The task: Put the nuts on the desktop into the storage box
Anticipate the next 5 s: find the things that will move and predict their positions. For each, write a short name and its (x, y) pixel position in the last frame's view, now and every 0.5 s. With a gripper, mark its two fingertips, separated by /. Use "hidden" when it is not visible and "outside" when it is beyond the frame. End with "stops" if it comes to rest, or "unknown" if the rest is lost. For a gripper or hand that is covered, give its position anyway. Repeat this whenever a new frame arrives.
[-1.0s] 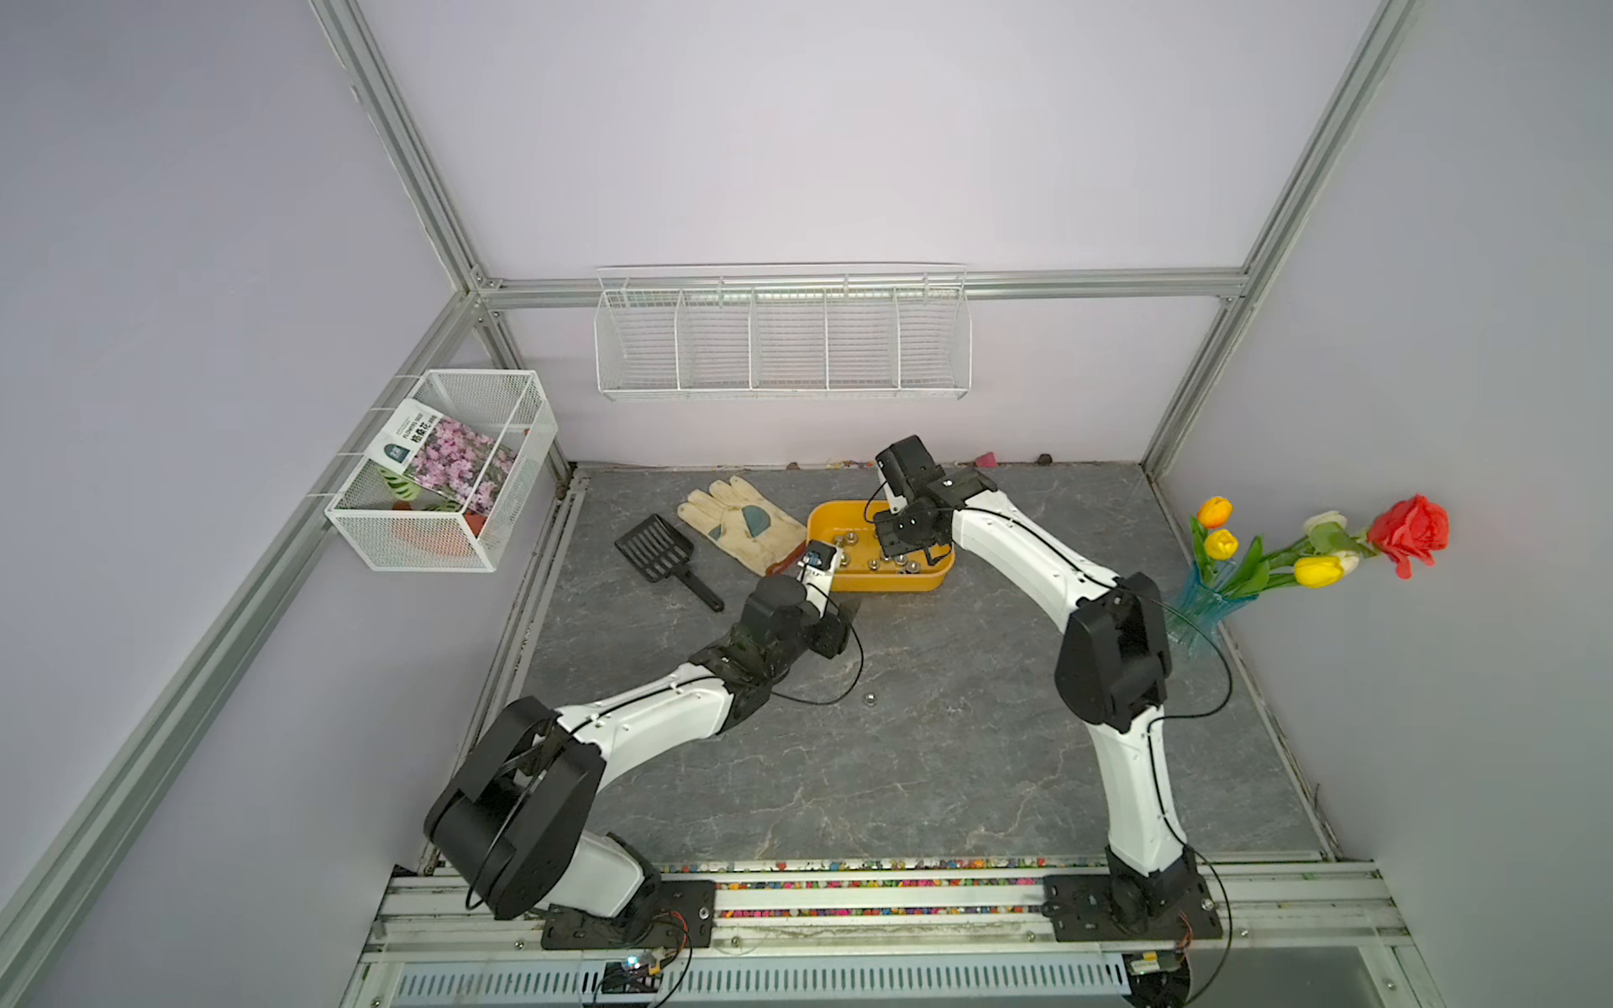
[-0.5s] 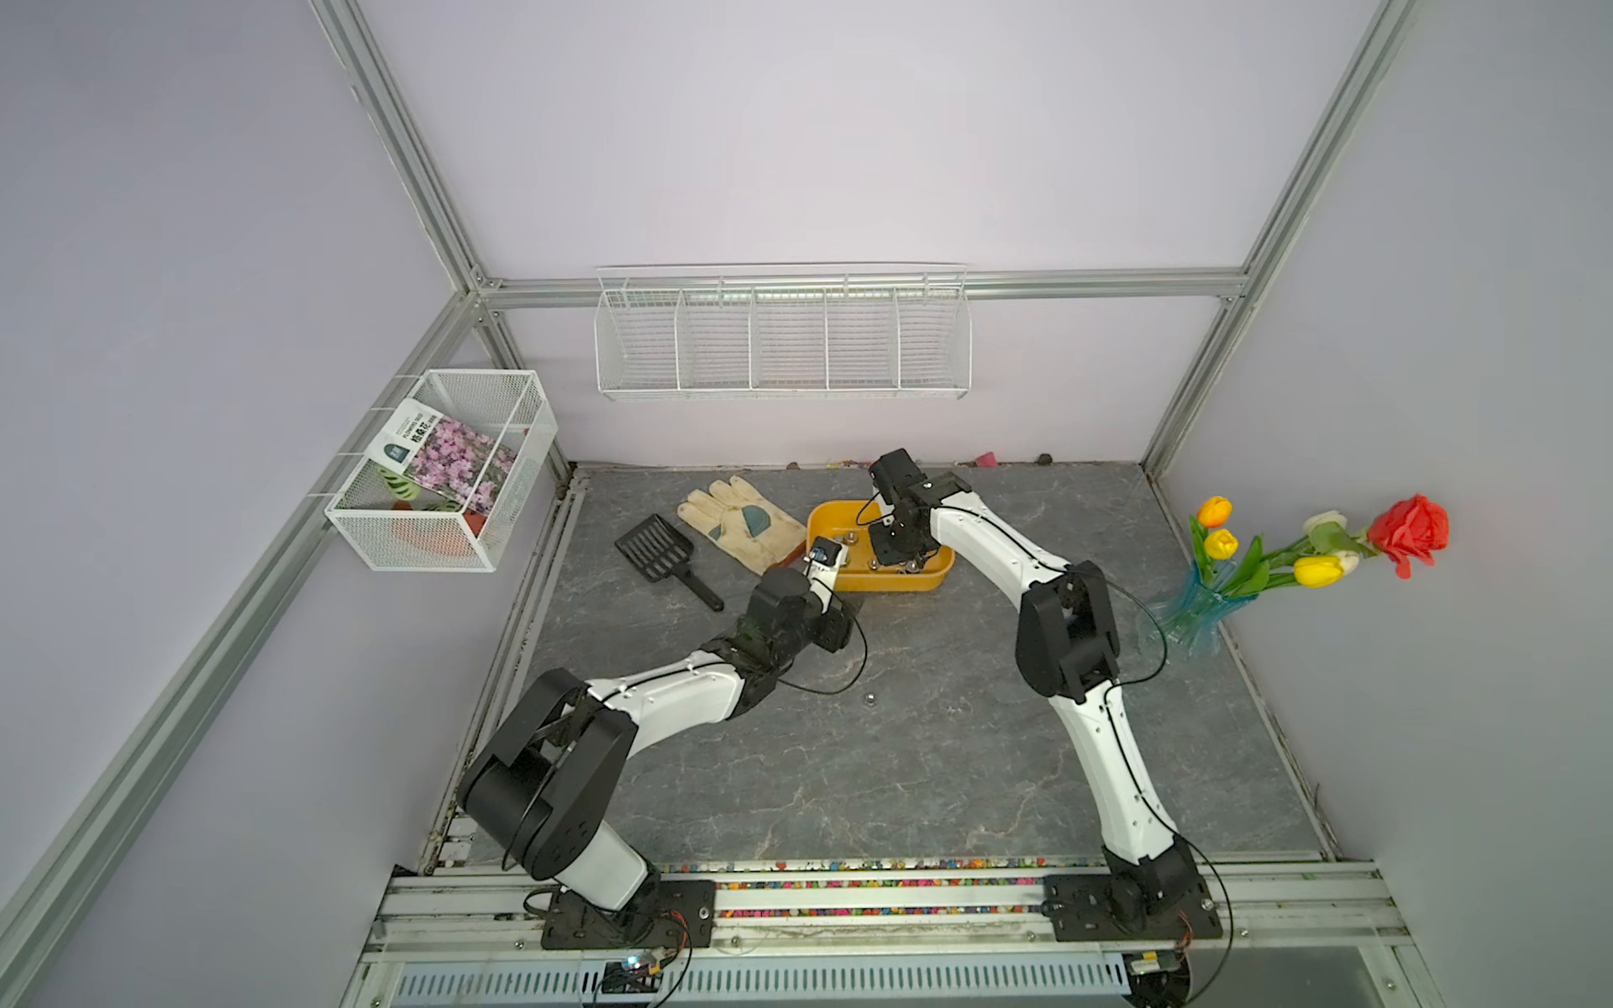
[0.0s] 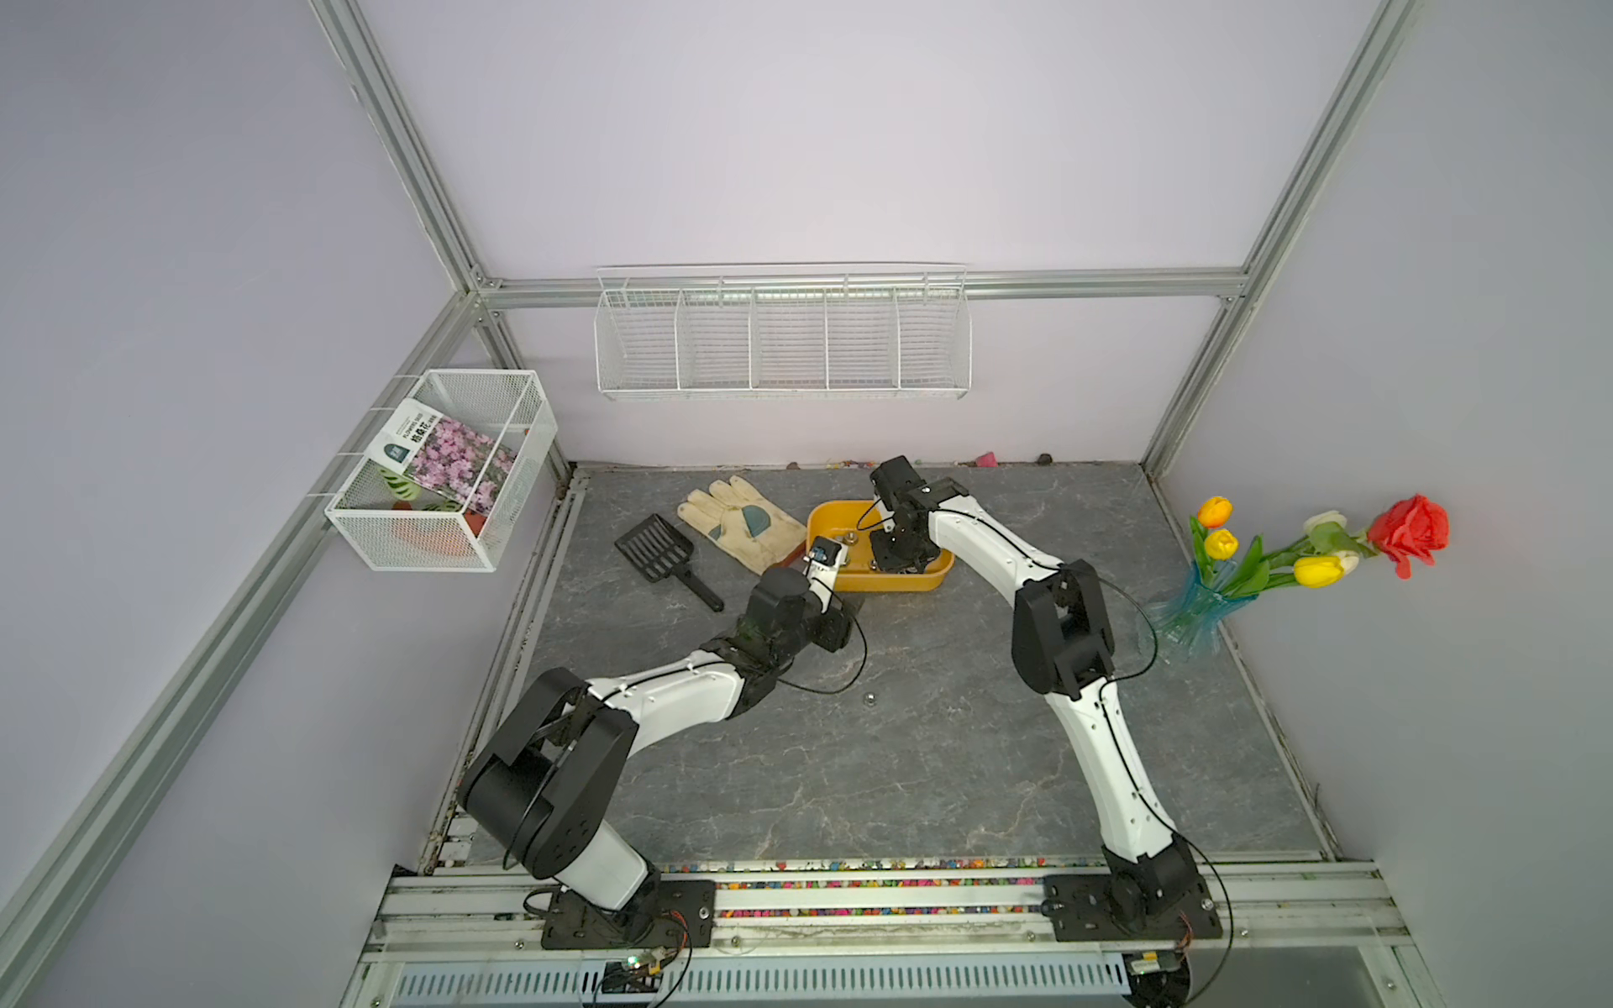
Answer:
robot's left gripper: (828, 582)/(863, 599) (828, 584)/(863, 601) (817, 582)/(853, 600) (810, 640)/(847, 659) (798, 693)/(836, 710) (792, 719)/(830, 736) (792, 719)/(830, 735) (791, 718)/(830, 735) (792, 717)/(830, 734) (800, 688)/(840, 707) (809, 625)/(849, 643)
robot's right gripper: (890, 562)/(900, 560) (884, 563)/(902, 559) (881, 537)/(903, 531) (879, 633)/(901, 621) (860, 689)/(882, 674) (858, 708)/(879, 694) (858, 710)/(879, 696) (862, 708)/(881, 697) (865, 704)/(876, 697) (875, 673)/(886, 667) (876, 579)/(888, 575)

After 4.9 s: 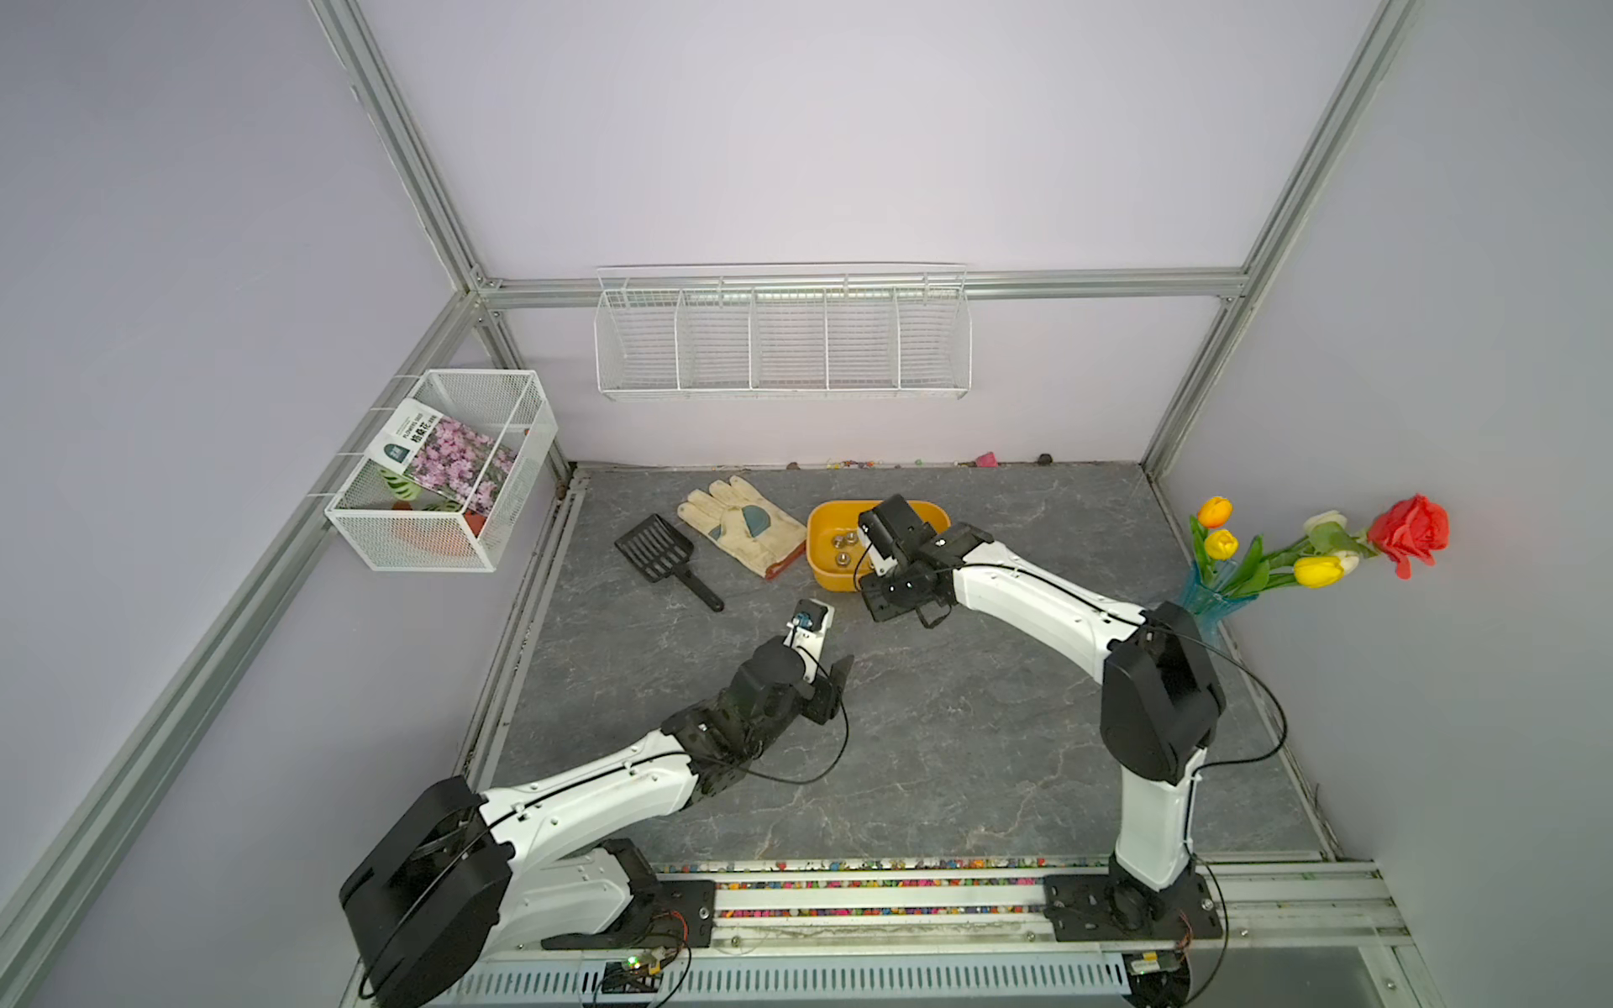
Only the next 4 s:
robot's left gripper: (811, 640)/(851, 659) (809, 578)/(847, 593) (819, 576)/(853, 591) (822, 578)/(855, 593) (819, 572)/(854, 588) (732, 528)/(773, 539) (610, 590)/(652, 581) (607, 604)/(654, 592) (599, 600)/(660, 584)
robot's right gripper: (877, 600)/(888, 596) (877, 542)/(888, 539) (890, 562)/(901, 560) (884, 566)/(903, 562) (884, 564)/(906, 560) (913, 533)/(953, 525) (1051, 602)/(1097, 606) (1058, 613)/(1104, 617) (1052, 599)/(1116, 607)

